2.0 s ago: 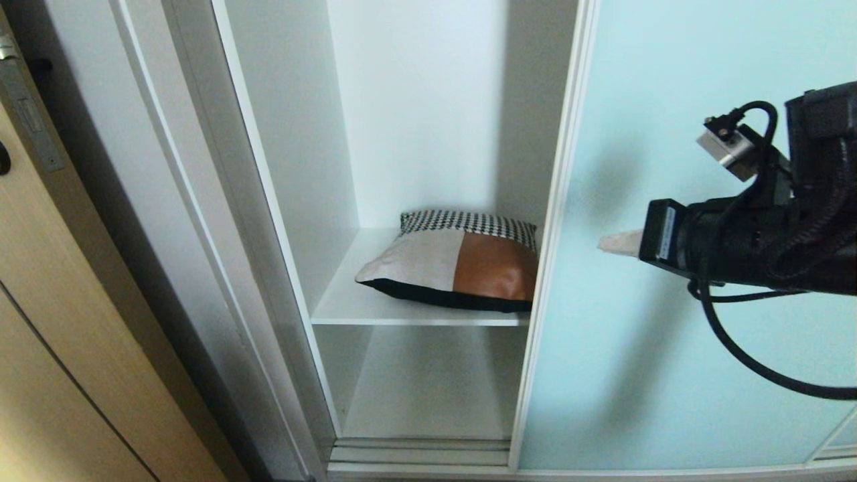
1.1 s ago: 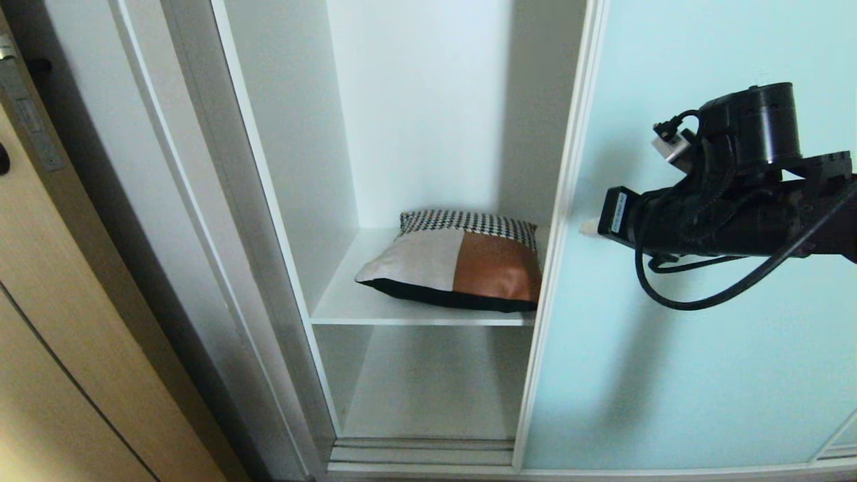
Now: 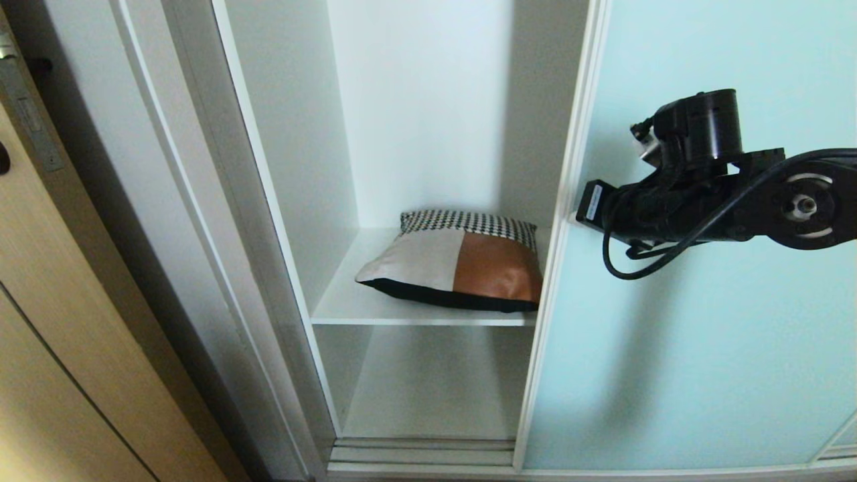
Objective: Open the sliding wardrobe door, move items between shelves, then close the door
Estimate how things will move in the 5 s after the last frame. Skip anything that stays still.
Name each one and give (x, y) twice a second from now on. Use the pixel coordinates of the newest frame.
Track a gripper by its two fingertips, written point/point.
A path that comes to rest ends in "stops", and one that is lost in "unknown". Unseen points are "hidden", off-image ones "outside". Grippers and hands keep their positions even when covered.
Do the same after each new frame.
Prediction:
light blue sliding wardrobe door: (704, 237) (704, 237) (700, 237) (689, 235) (680, 234) (674, 232) stops
robot's right gripper: (575, 211)/(576, 211) (575, 209)/(576, 210) (571, 208)/(572, 209) (535, 217)/(536, 217) (505, 228)/(506, 228) (603, 190)/(604, 191) outside outside outside outside outside

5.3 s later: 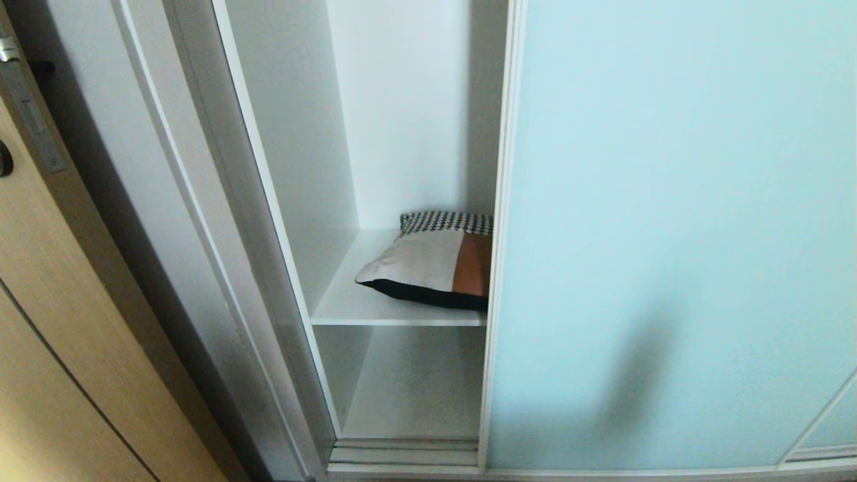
robot's left gripper: outside outside outside outside outside outside outside outside outside (45, 13)/(45, 12) (306, 43)/(306, 42)

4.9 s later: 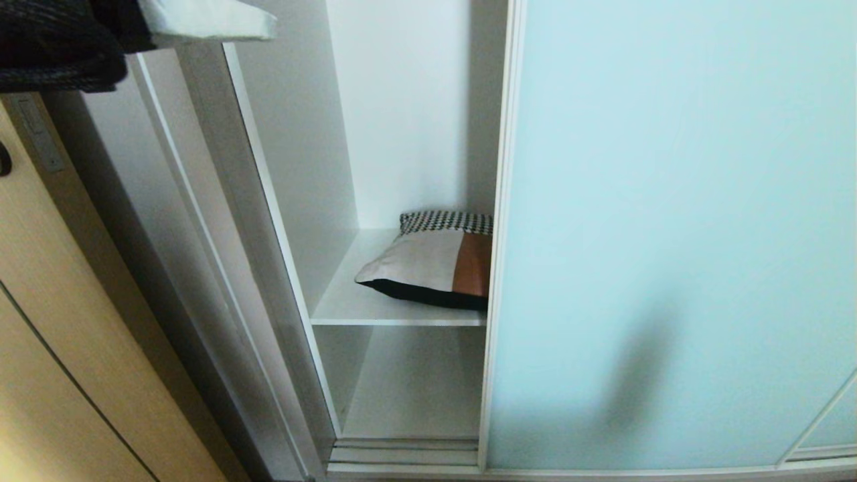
robot's left gripper: (256, 18)/(256, 18) (407, 93)/(408, 92) (480, 145)/(481, 145) (499, 169)/(501, 169) (510, 175)/(511, 175) (508, 176)/(509, 176) (509, 176)/(510, 176) (507, 187)/(508, 186) (495, 186)/(496, 186) (456, 173)/(457, 173) (429, 144)/(430, 144)

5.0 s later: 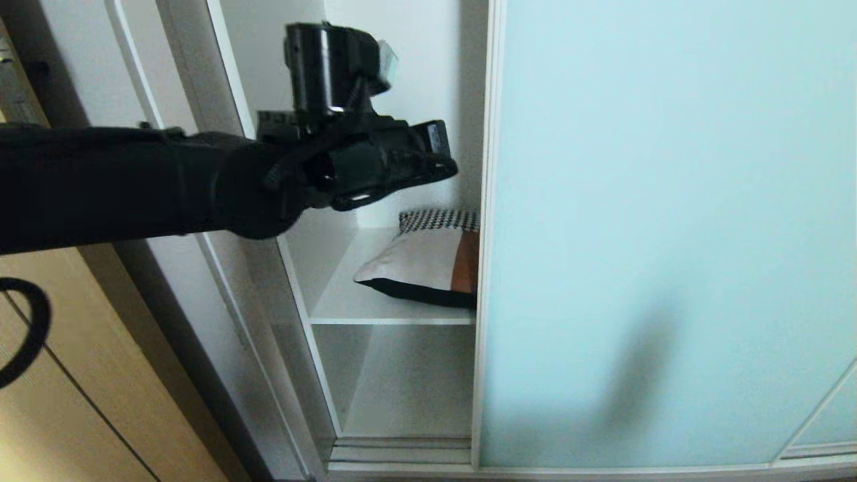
light blue sliding wardrobe door: (664, 230) (664, 230) (664, 230) (664, 230) (664, 230) (664, 230) (655, 228) (639, 224) (589, 216) (506, 213) (524, 213)
robot's left gripper: (429, 144)/(430, 144) (483, 126)/(484, 126) (508, 185)/(509, 185) (514, 211)/(515, 211) (510, 215)/(511, 215) (501, 215)/(502, 215) (473, 208)/(474, 208) (435, 191)/(436, 191) (358, 170)/(359, 169) (331, 150)/(331, 150) (303, 150)/(304, 149)

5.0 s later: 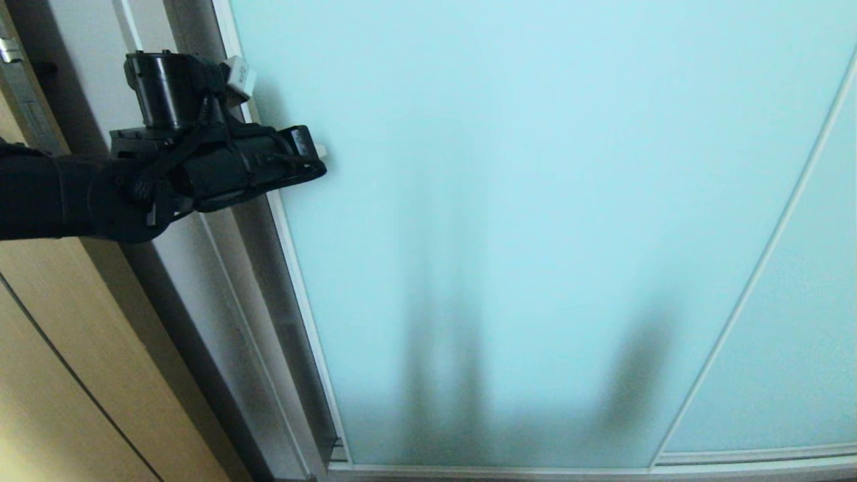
light blue sliding wardrobe door: (524, 213) (512, 213) (504, 213) (499, 213) stops
robot's left gripper: (303, 150)/(304, 149) (280, 160)/(281, 160) (274, 159)/(275, 159) (269, 156)/(270, 156) (245, 106)/(245, 106) (209, 63)/(210, 63) (76, 86)/(77, 86) outside outside (36, 481)/(38, 481) outside

